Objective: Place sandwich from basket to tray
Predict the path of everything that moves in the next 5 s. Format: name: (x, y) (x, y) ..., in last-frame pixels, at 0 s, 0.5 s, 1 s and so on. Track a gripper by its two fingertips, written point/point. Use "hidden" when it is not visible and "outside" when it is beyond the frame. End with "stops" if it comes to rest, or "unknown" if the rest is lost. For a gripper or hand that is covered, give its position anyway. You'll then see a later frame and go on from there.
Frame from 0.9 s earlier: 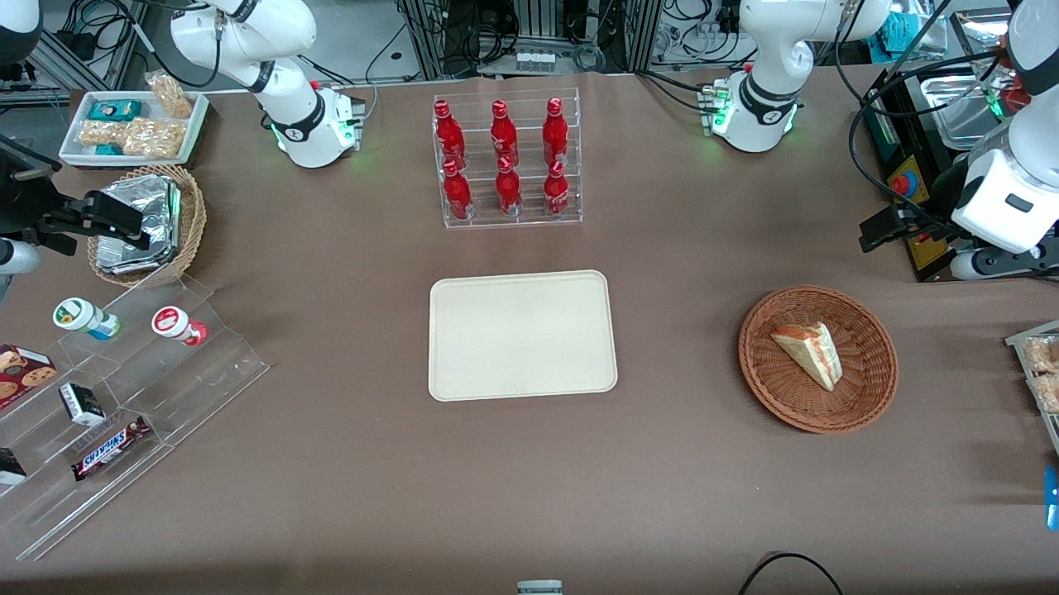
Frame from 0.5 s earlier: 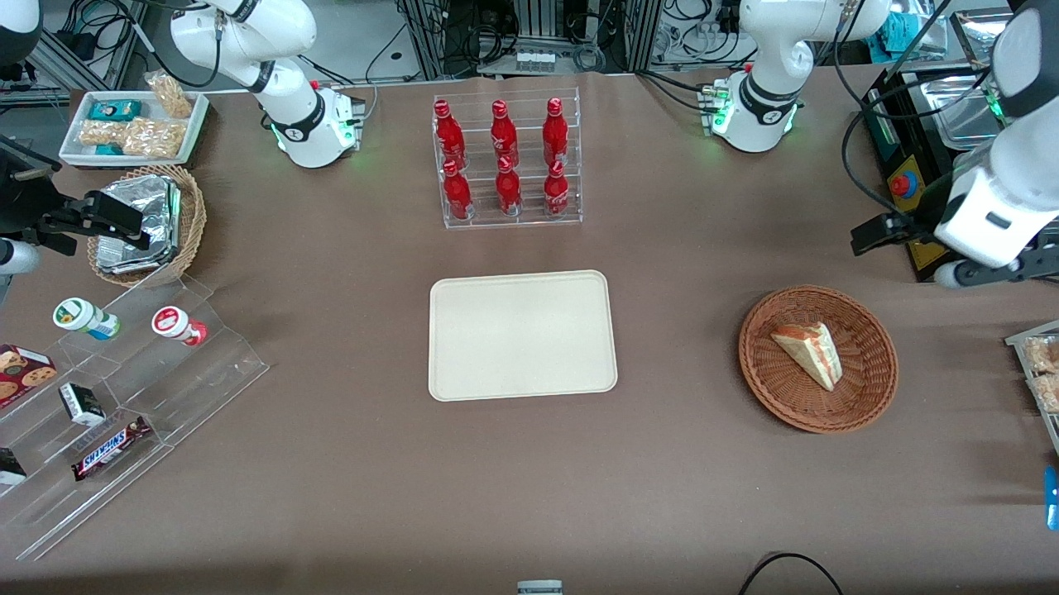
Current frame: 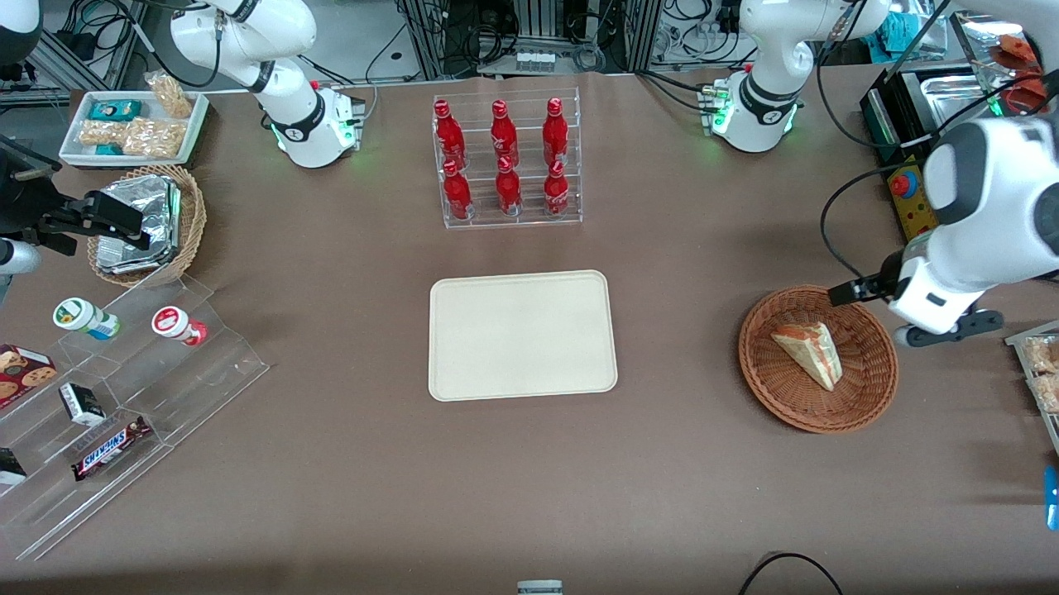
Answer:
triangular sandwich: (809, 352) (809, 352) (809, 352) (807, 351) (781, 338) (700, 334) (593, 334) (541, 333) (521, 332) stops
right gripper: (900, 331)/(937, 326) (883, 338)/(916, 326) (850, 352)/(872, 338) (817, 364)/(830, 348) (790, 350)/(803, 334) (702, 345)/(719, 334) (585, 345)/(607, 342) (531, 344)/(554, 342) (510, 340)/(537, 338) (535, 336)/(569, 332) (637, 323)/(674, 318)

